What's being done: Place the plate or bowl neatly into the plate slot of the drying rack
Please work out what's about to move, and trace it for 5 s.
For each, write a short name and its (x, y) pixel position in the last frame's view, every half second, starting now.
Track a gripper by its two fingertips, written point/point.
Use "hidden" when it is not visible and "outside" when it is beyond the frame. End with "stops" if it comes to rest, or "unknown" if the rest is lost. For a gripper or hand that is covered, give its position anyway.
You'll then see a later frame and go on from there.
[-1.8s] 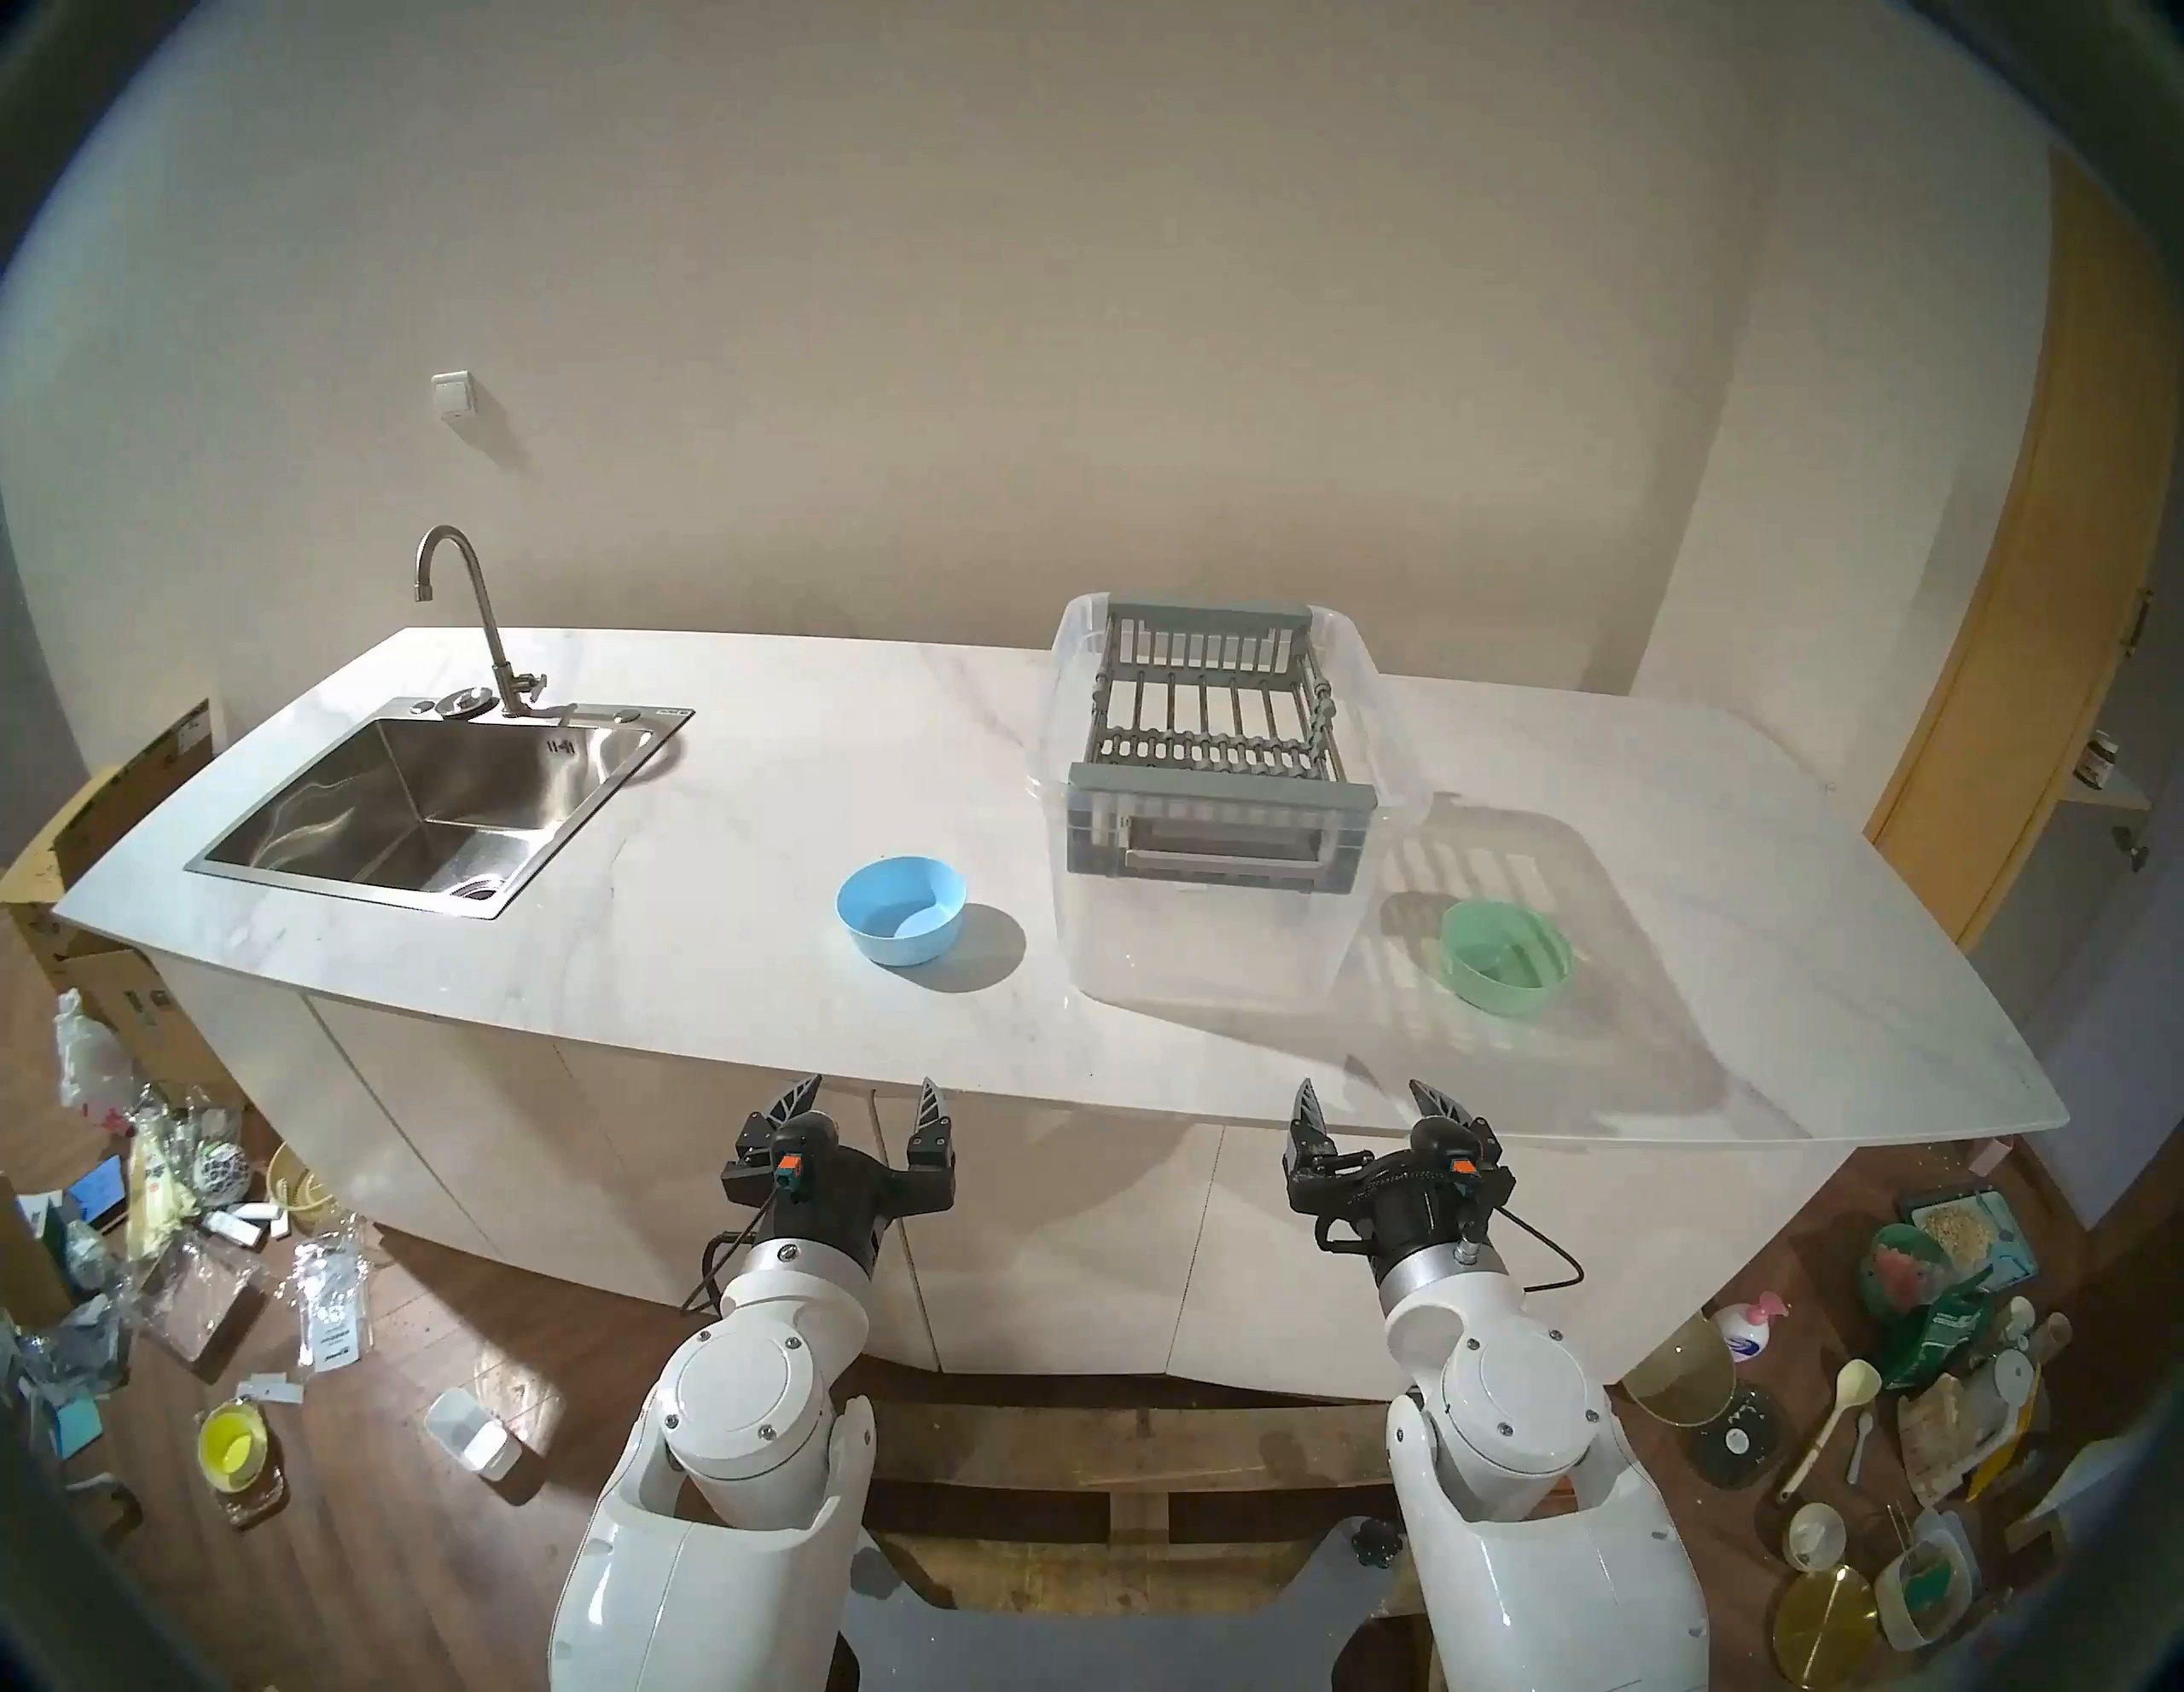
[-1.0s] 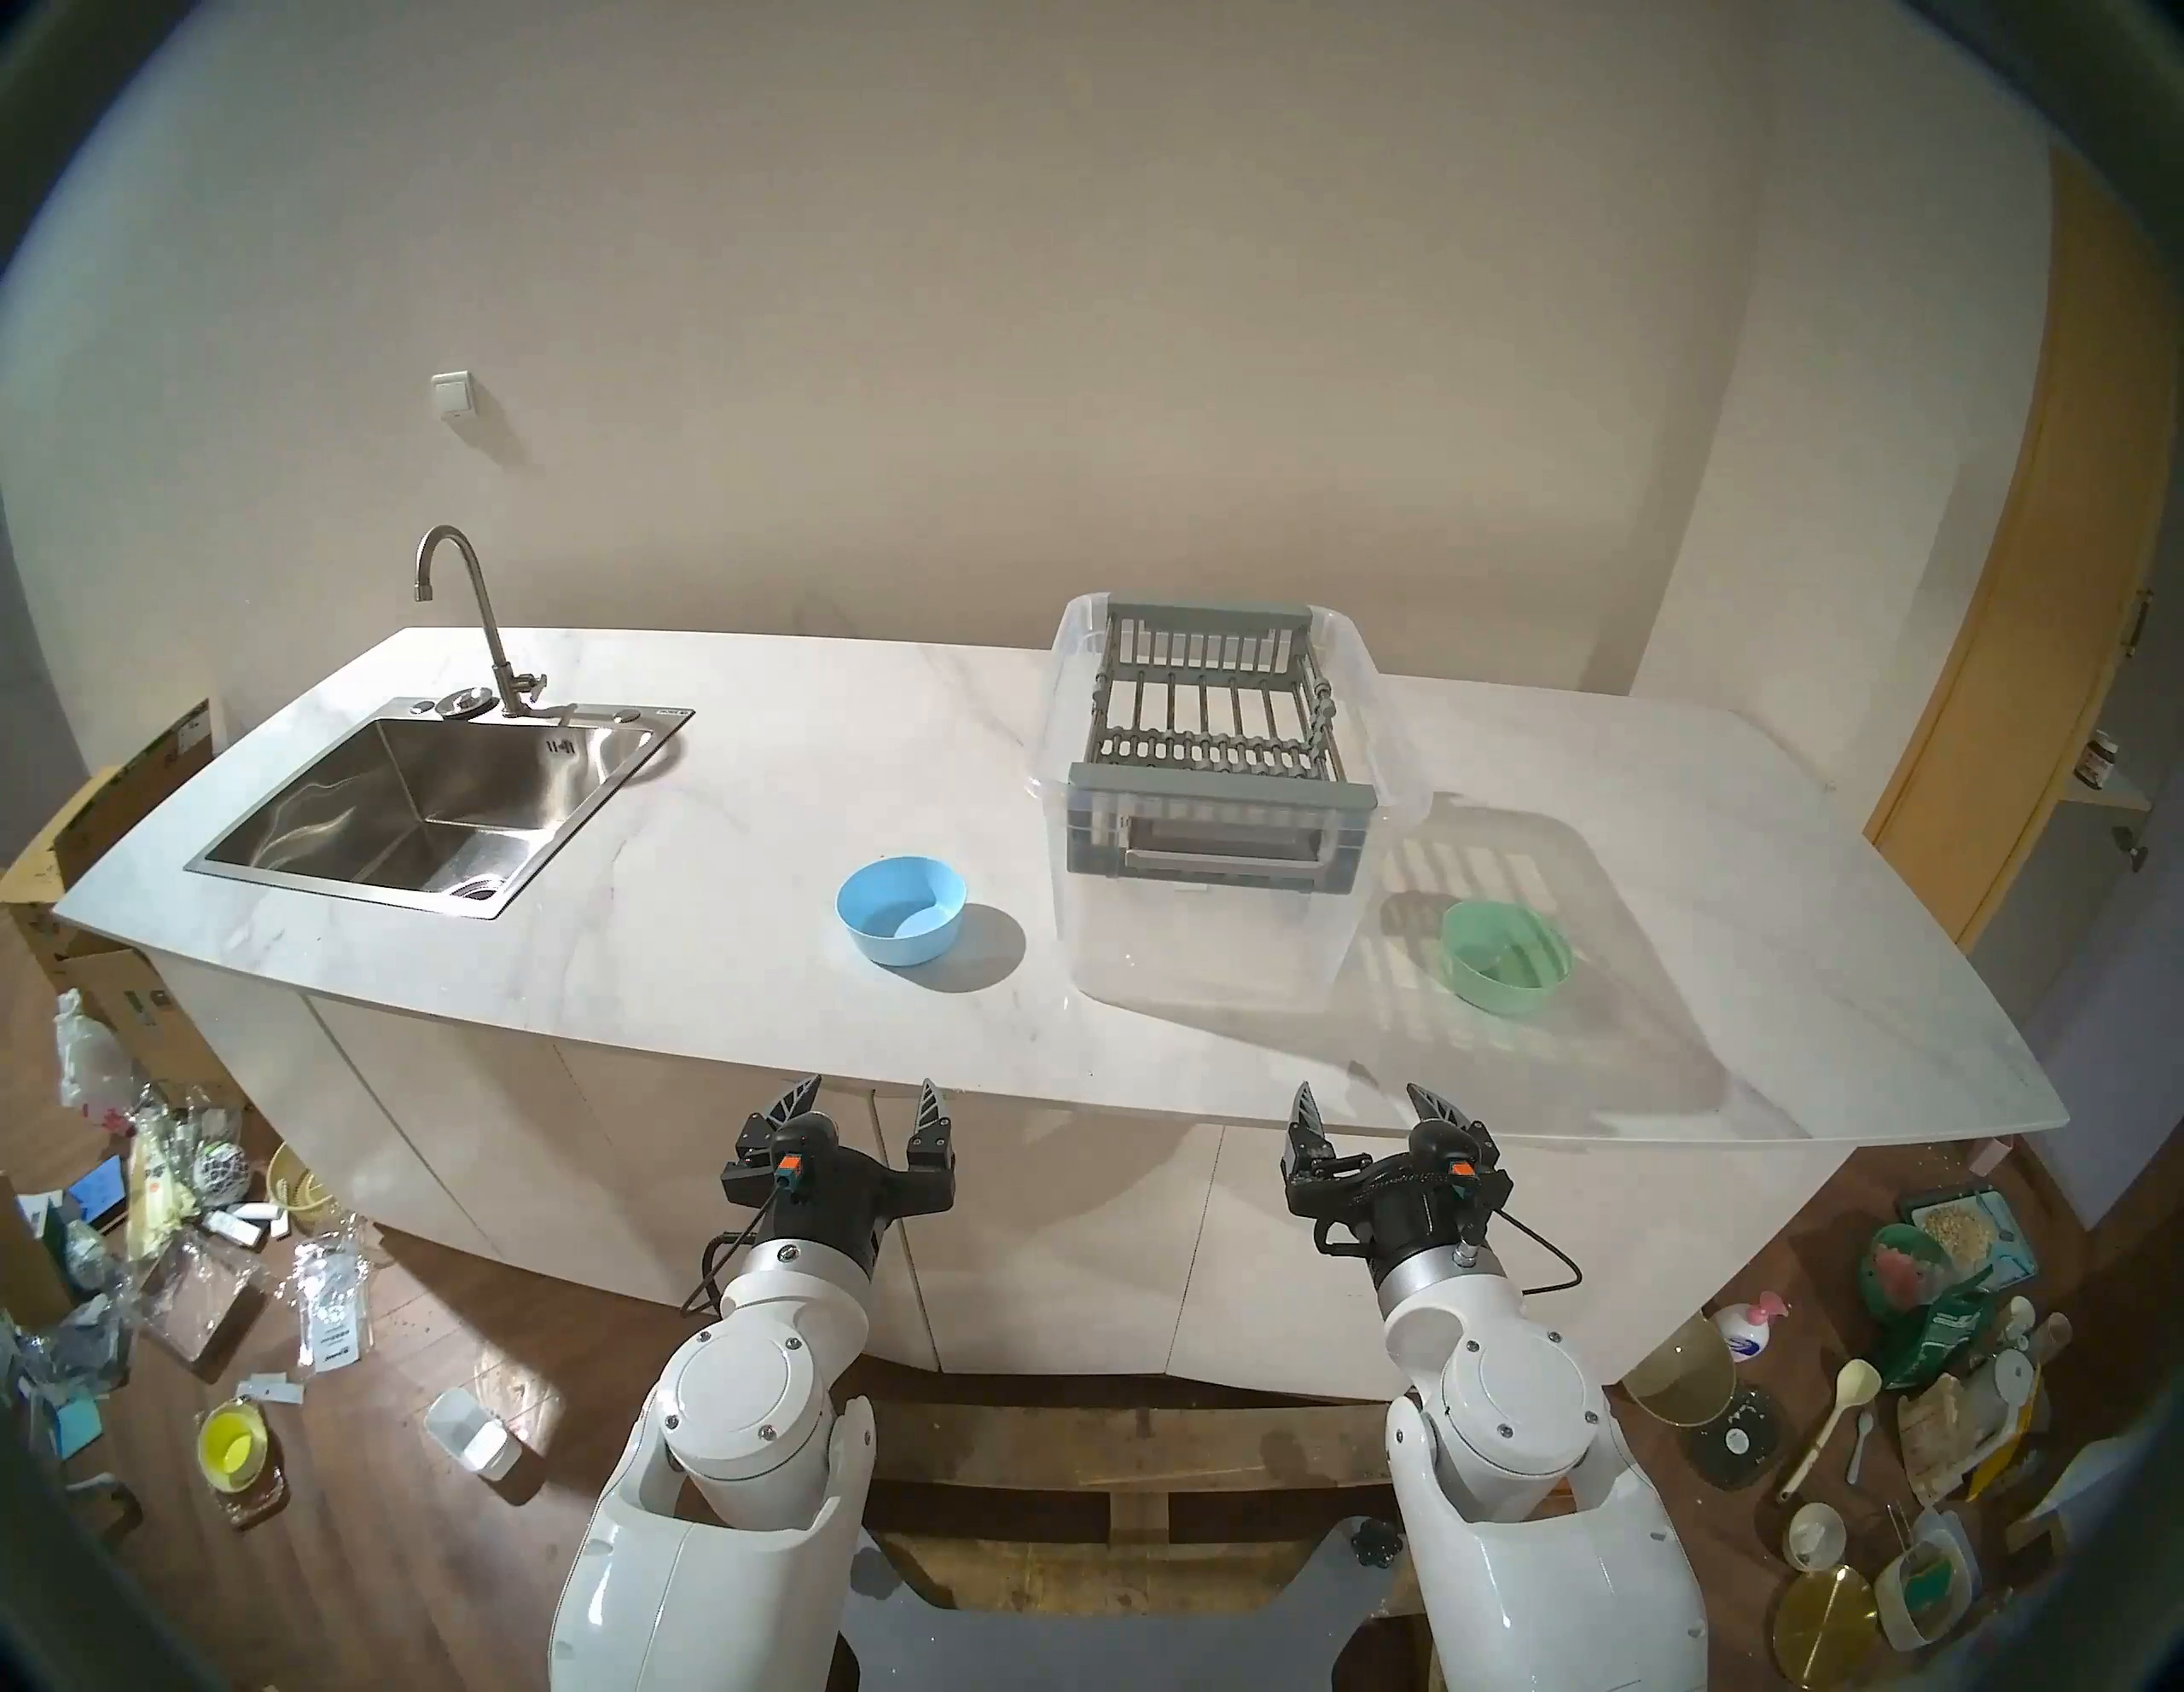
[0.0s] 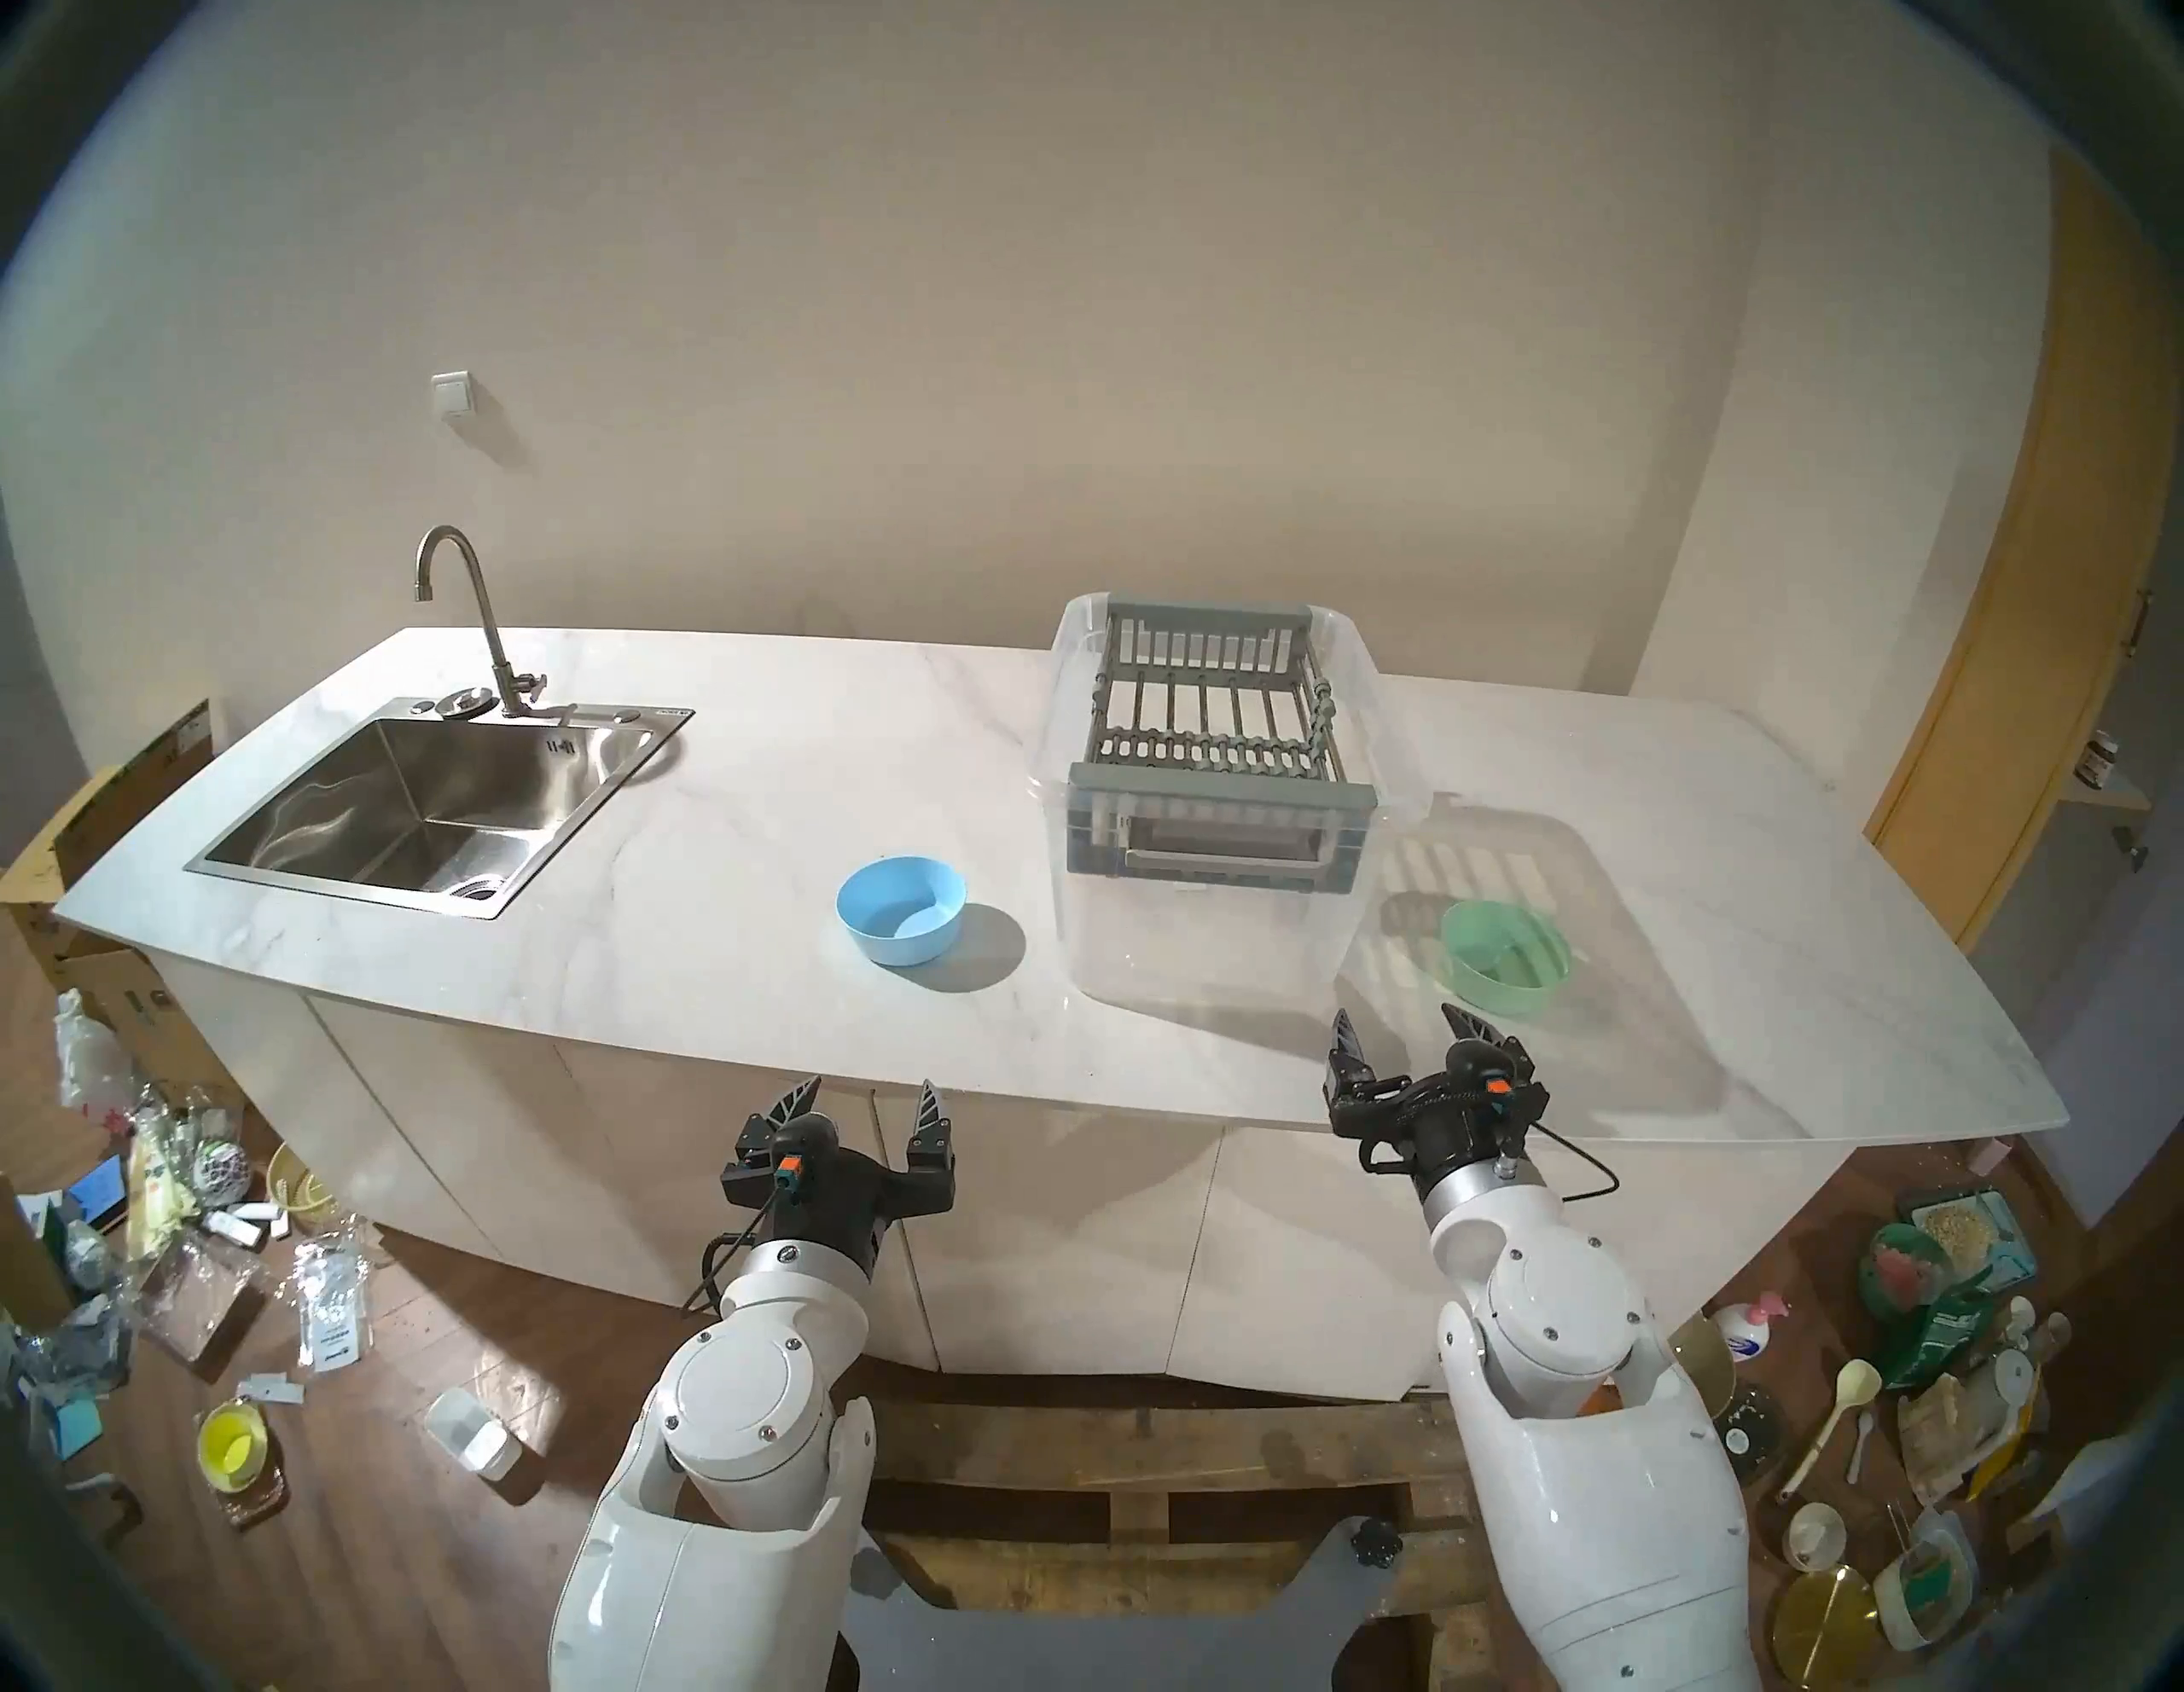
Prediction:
robot's right gripper: (1436, 1005)/(1339, 1010) (1454, 974)/(1359, 987) (1485, 916)/(1393, 941) (1494, 901)/(1407, 936) (1516, 846)/(1438, 896) (1507, 838)/(1436, 895) (1519, 824)/(1458, 889) (1533, 841)/(1480, 910) (1547, 848)/(1500, 919) (1564, 843)/(1524, 917) (1571, 882)/(1532, 953)

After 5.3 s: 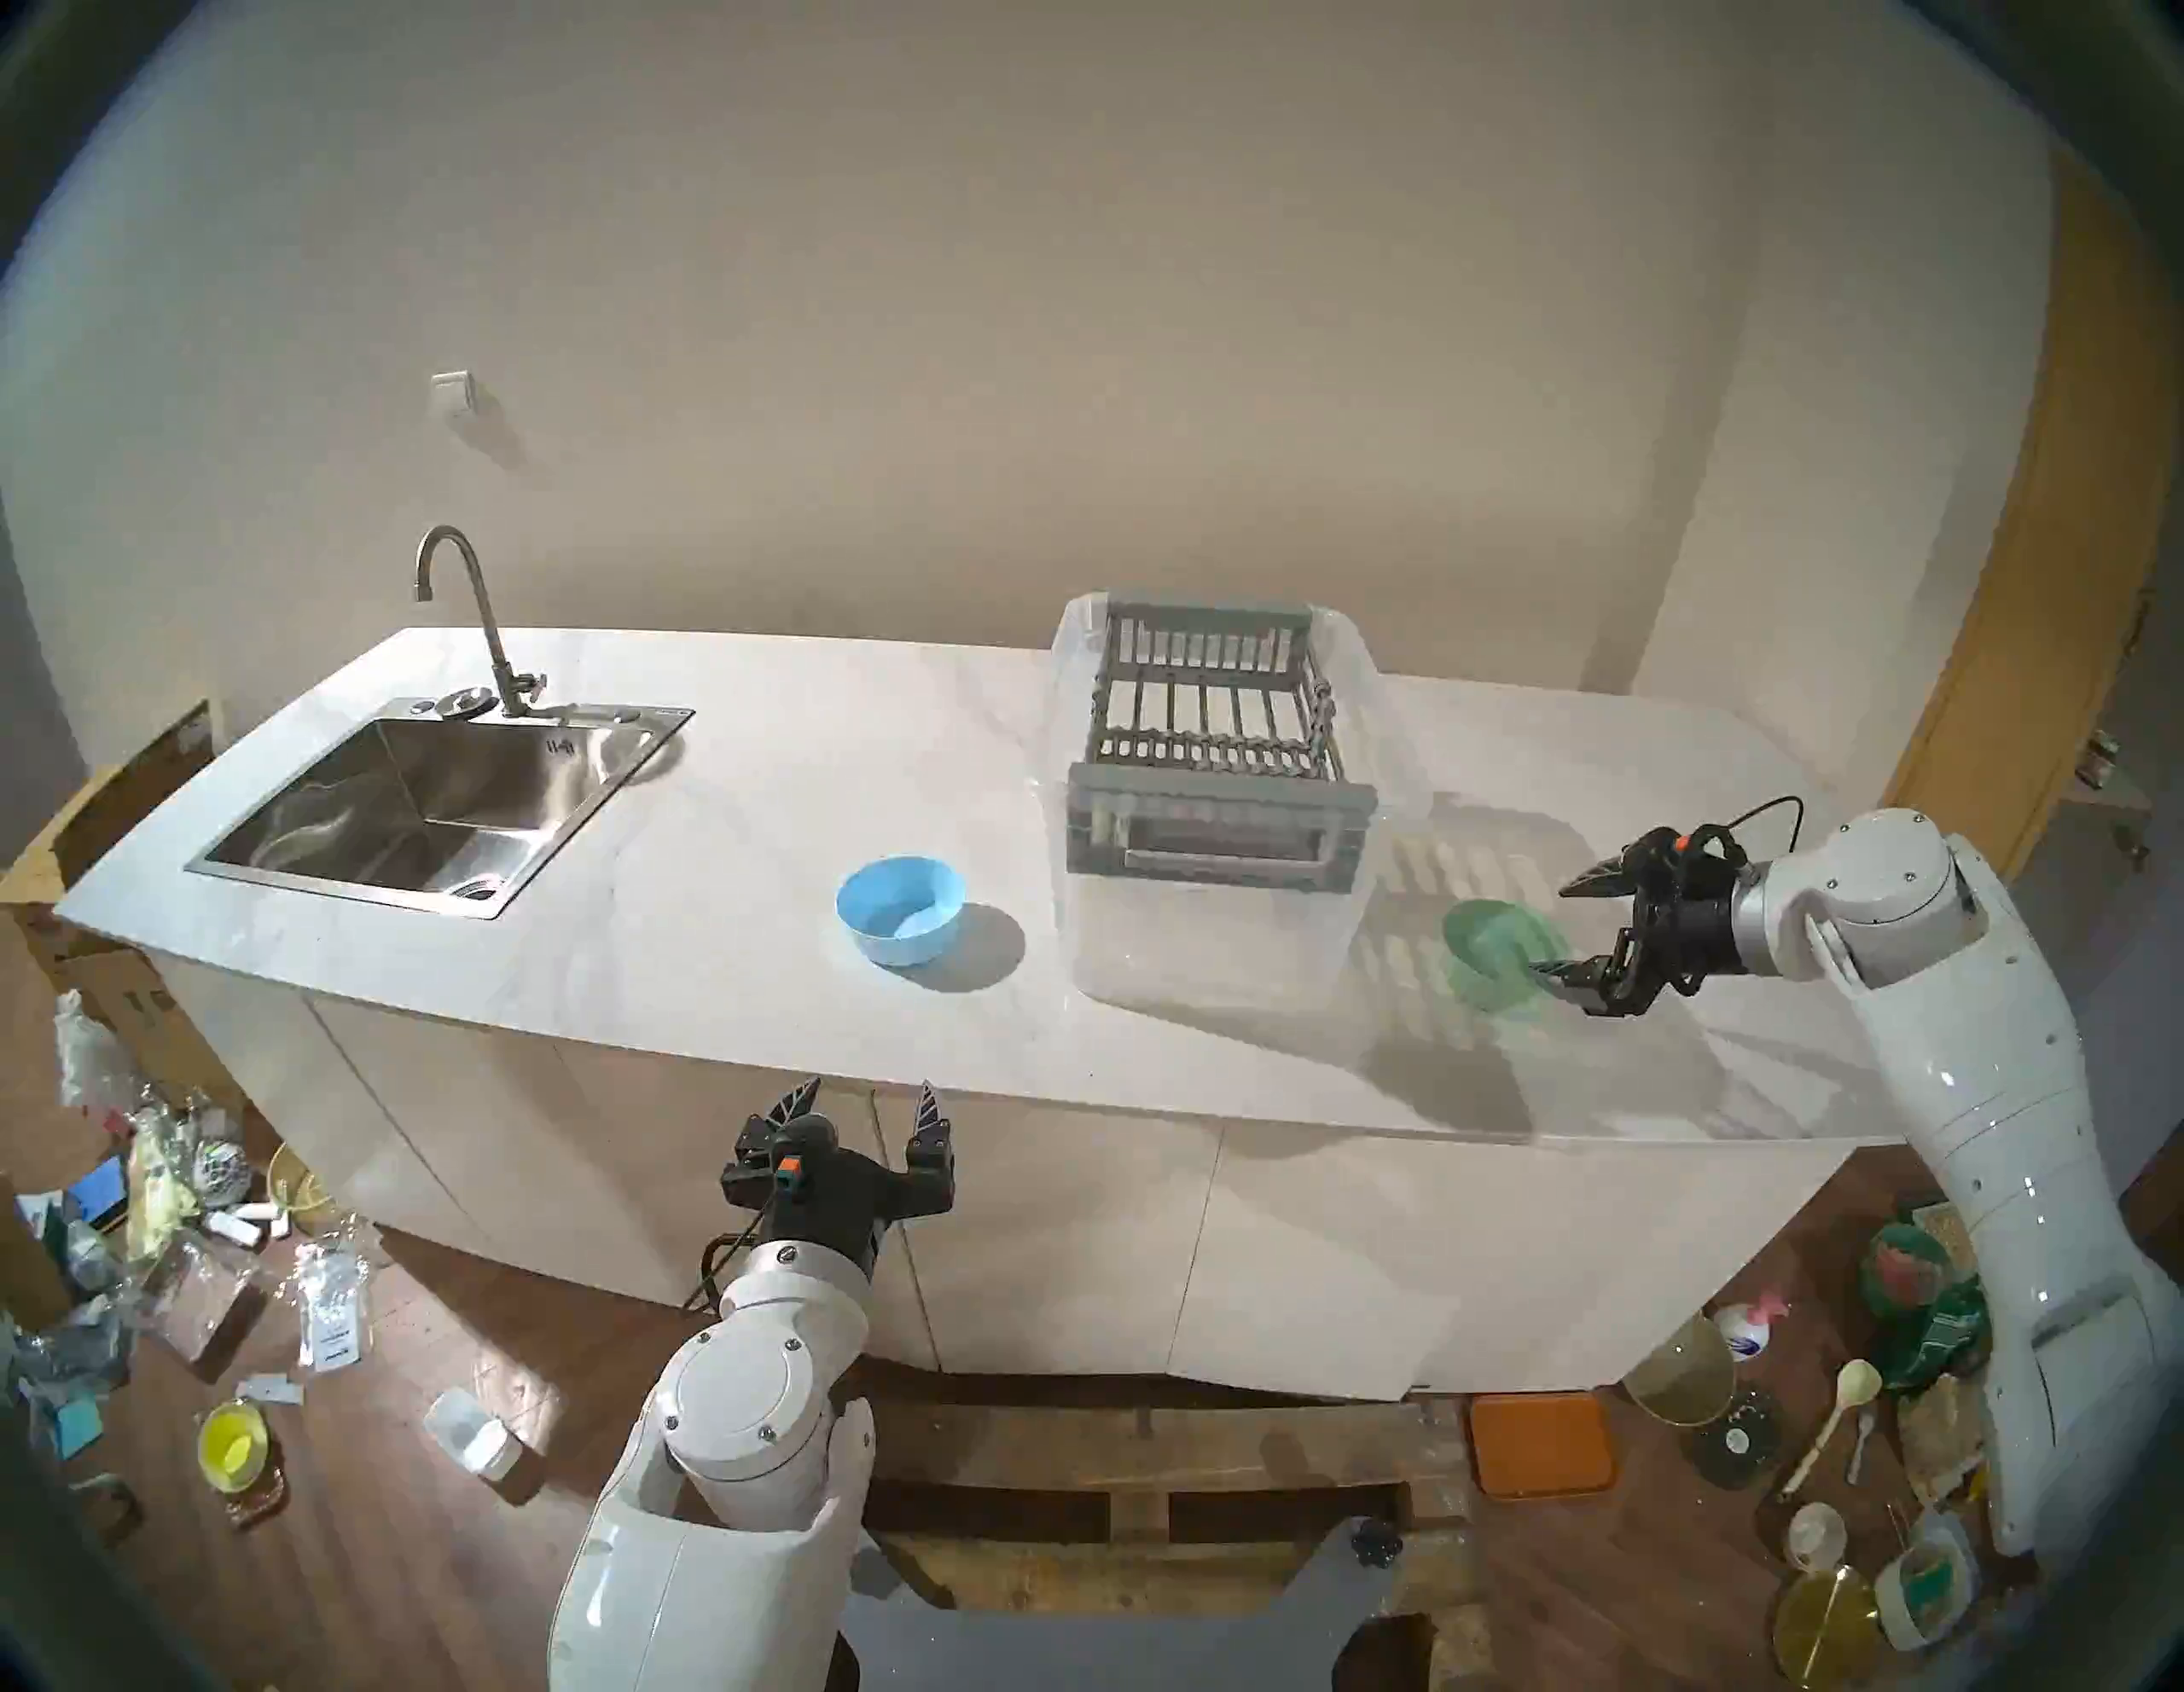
green bowl: (1501, 955) (1501, 955) (1501, 955) (1501, 955) (1501, 955) (1501, 955) (1502, 952) (1504, 948) (1521, 880) (1560, 716) (1491, 614)
robot's right gripper: (1557, 900)/(1518, 972) (1520, 916)/(1485, 990) (1513, 929)/(1479, 1002) (1510, 943)/(1476, 1015) (1489, 946)/(1455, 1016) (1481, 946)/(1445, 1015) (1478, 962)/(1443, 1029) (1459, 993)/(1457, 995) (1473, 908)/(1471, 911) (1516, 731)/(1514, 734) (1457, 643)/(1454, 646)

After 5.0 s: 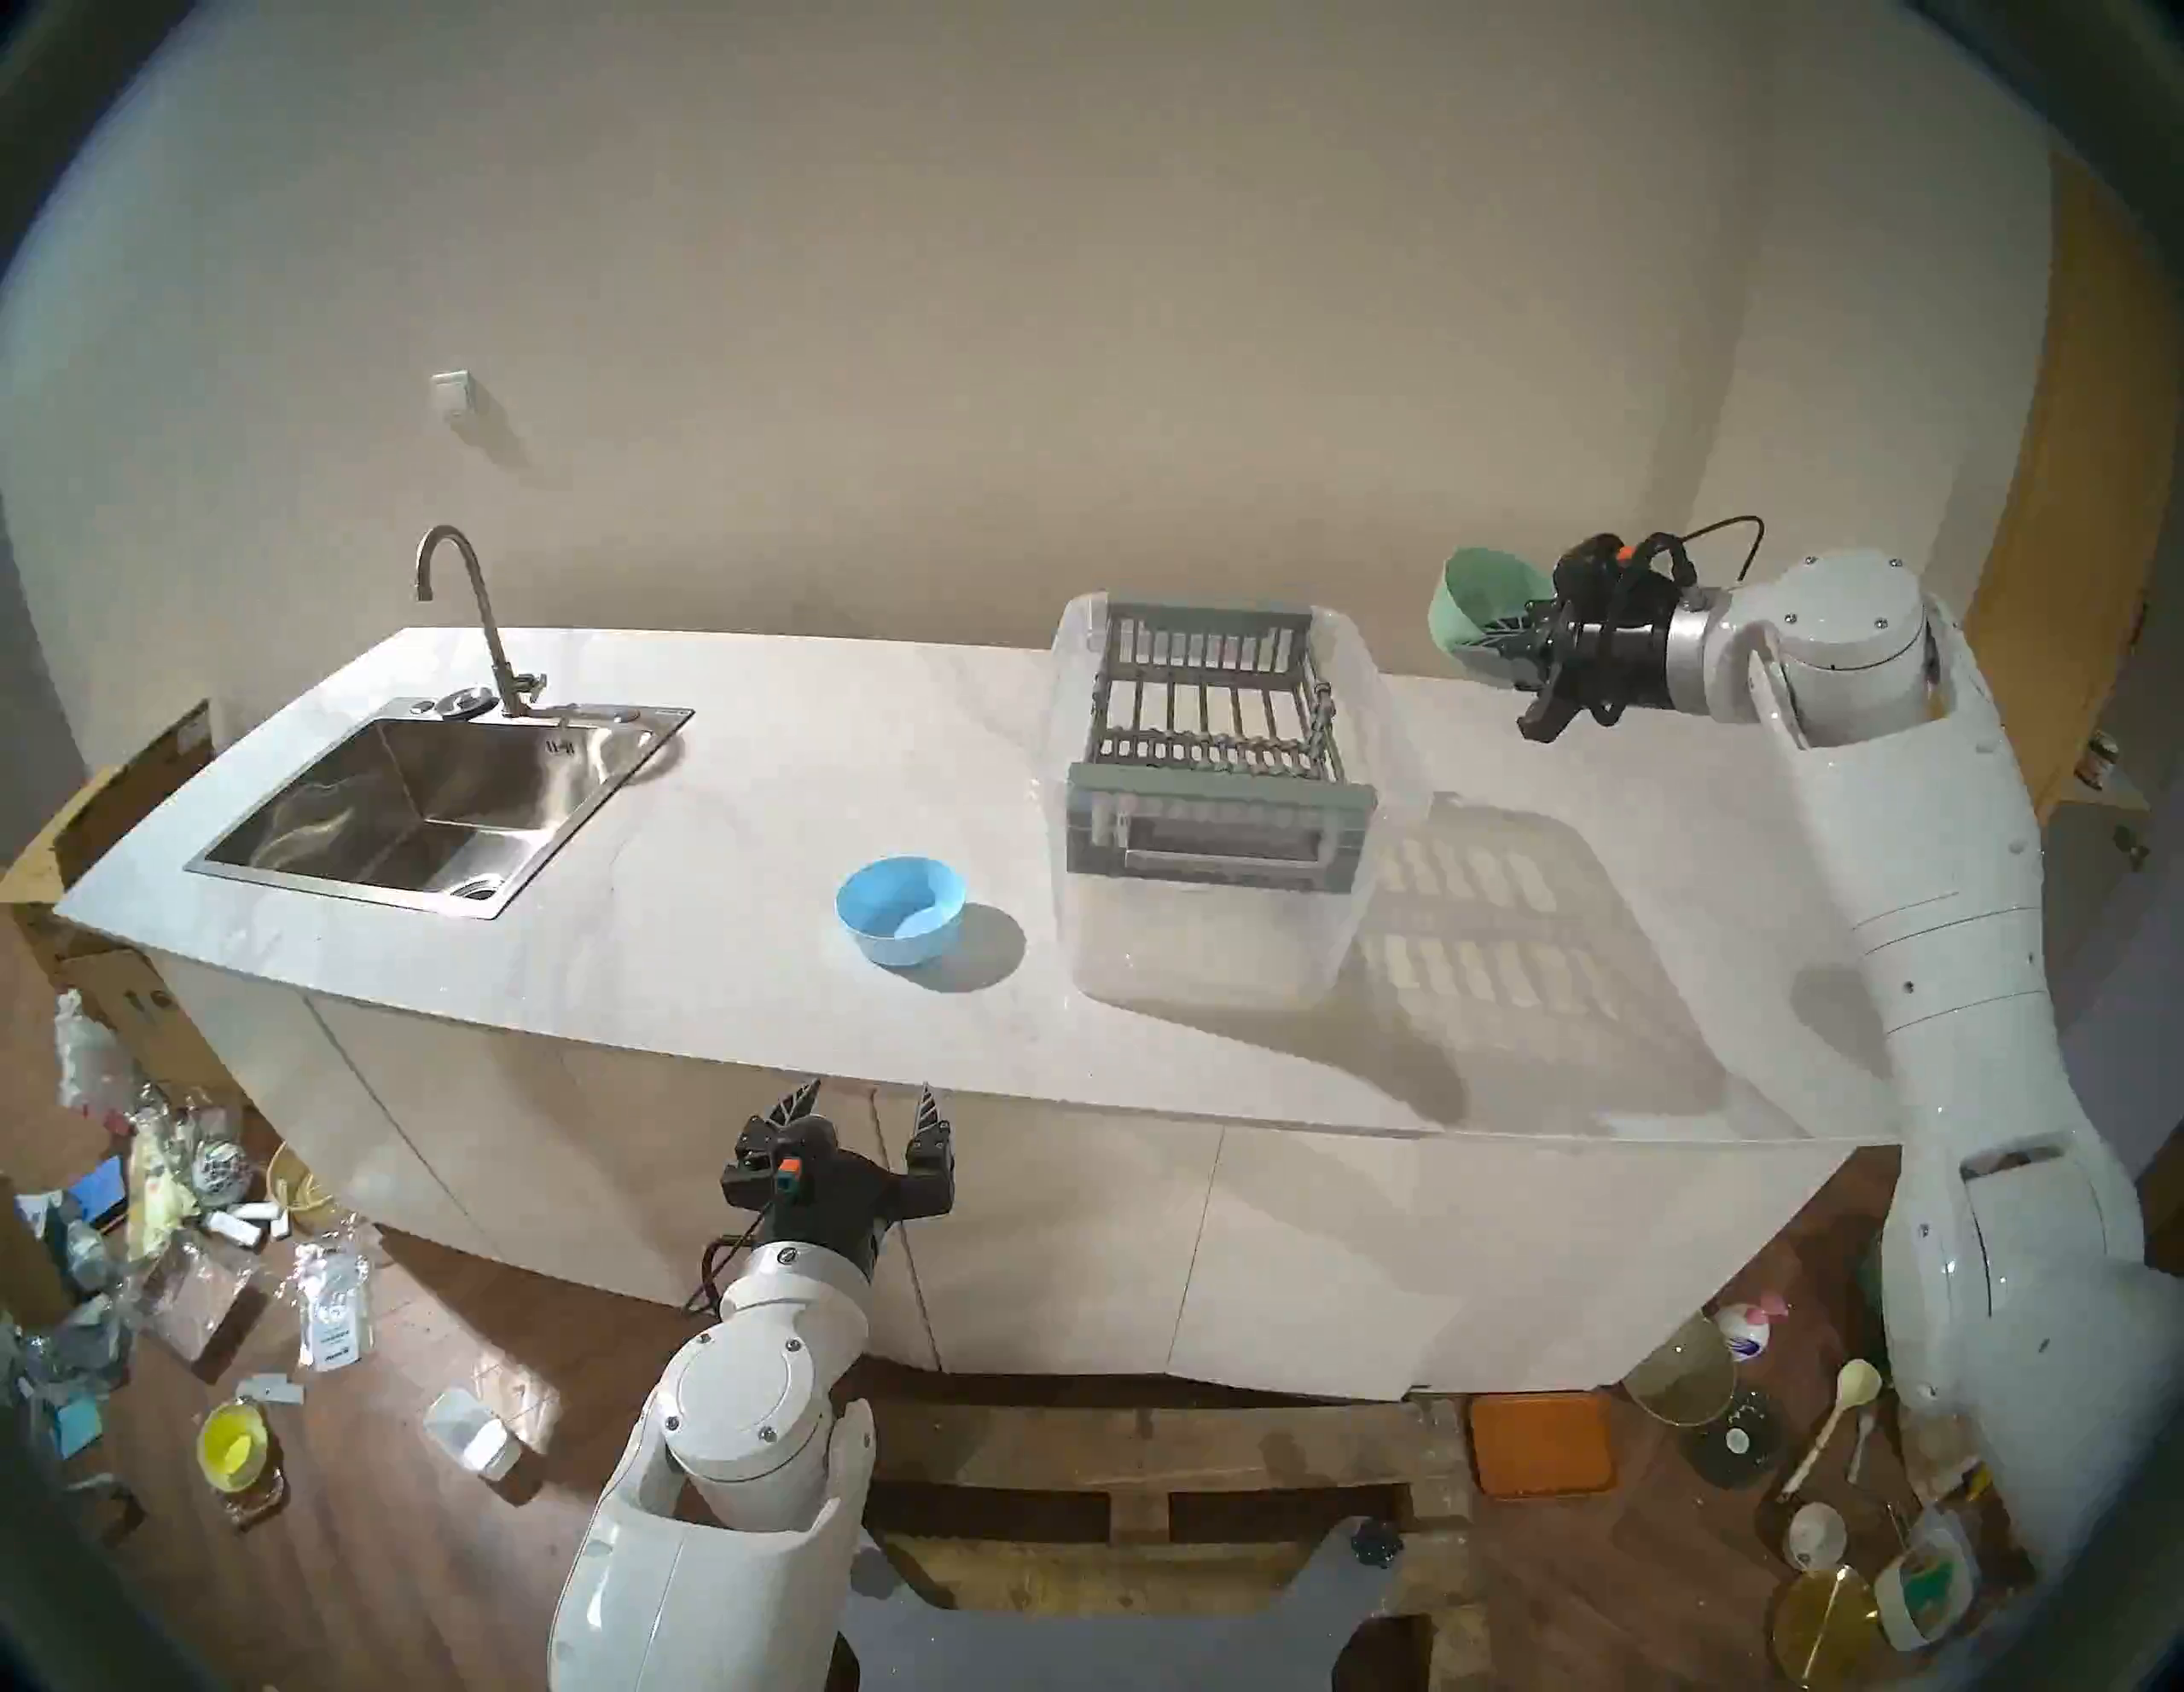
green bowl: (1491, 614) (1392, 621) (1317, 624) (1239, 648) (1218, 669) (1212, 681) (1196, 703) (1175, 757) stops
robot's right gripper: (1457, 643)/(1454, 646) (1357, 654)/(1356, 657) (1287, 653)/(1286, 656) (1211, 681)/(1210, 684) (1189, 700)/(1188, 703) (1186, 715)/(1184, 718) (1192, 678)/(1165, 755) (1219, 630)/(1183, 710) (1456, 526)/(1372, 565) (1643, 605)/(1544, 607) (1601, 718)/(1507, 720)

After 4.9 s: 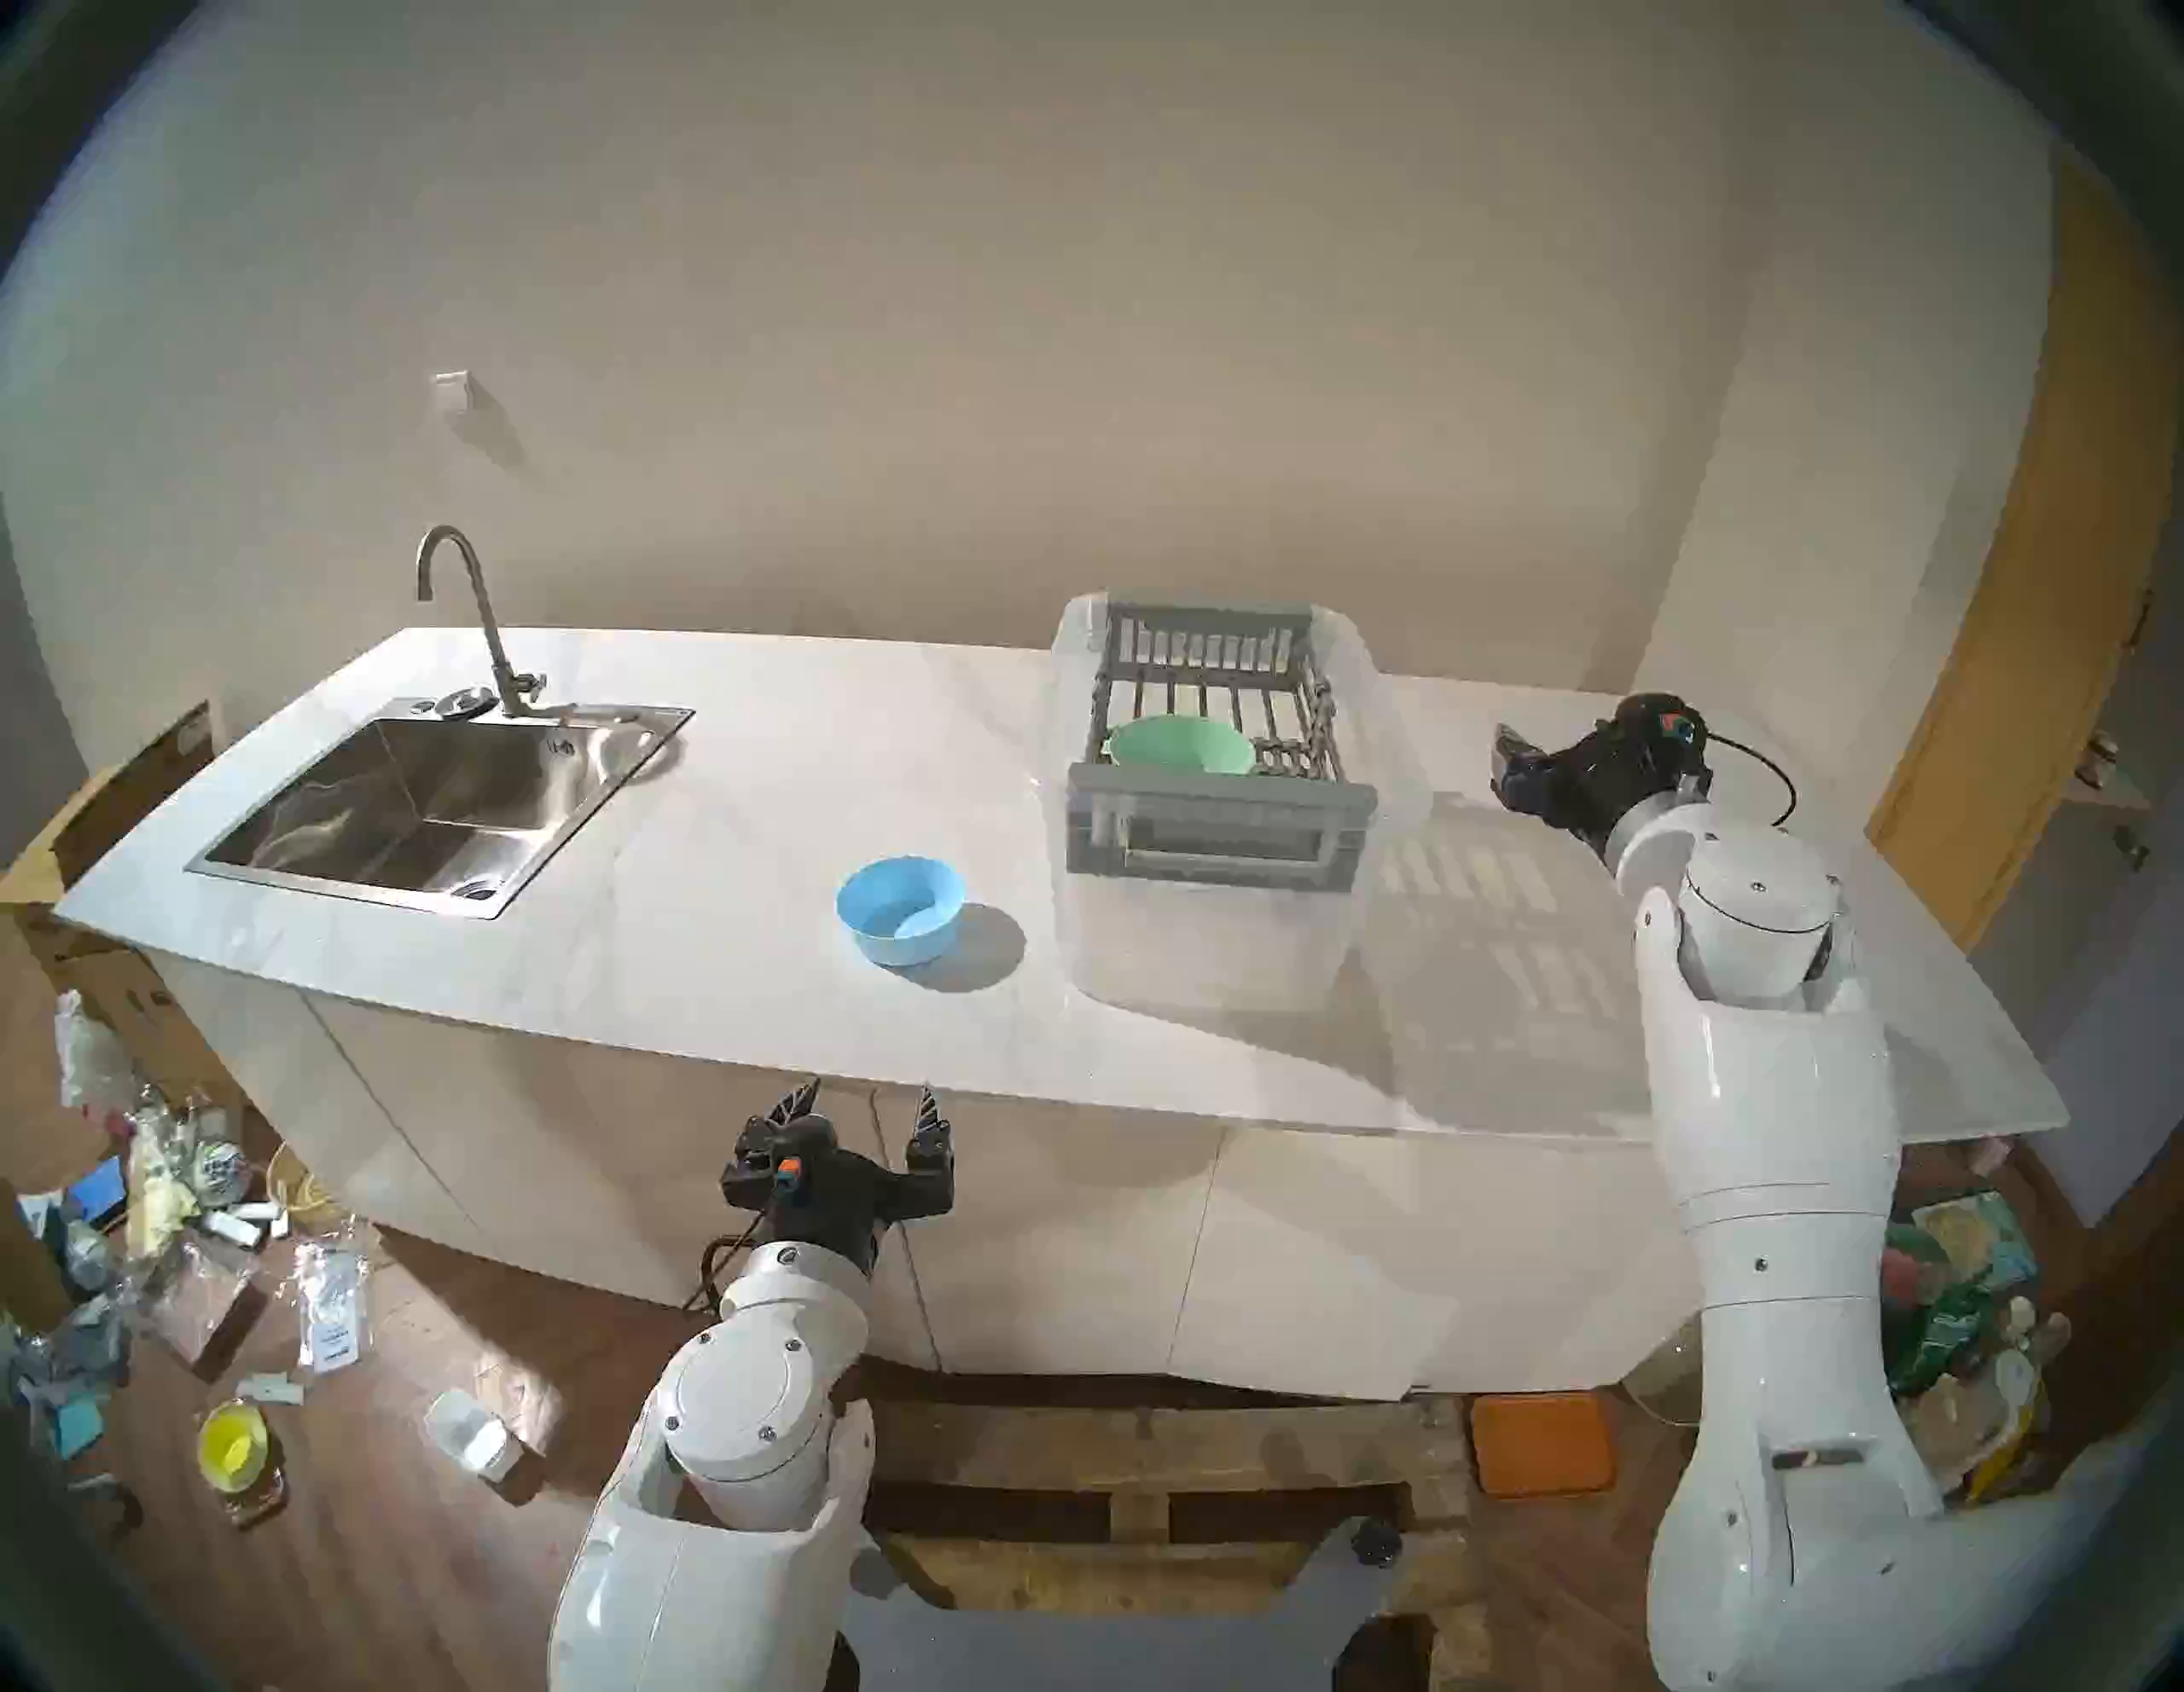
robot's left gripper: (816, 1072)/(919, 1076) (816, 1073)/(919, 1076) (809, 983)/(905, 962) (840, 888)/(912, 829) (870, 938)/(931, 860) (873, 894)/(934, 813) (823, 889)/(864, 798) (824, 917)/(854, 828) (834, 931)/(859, 841) (846, 942)/(863, 851) (863, 934)/(874, 842)

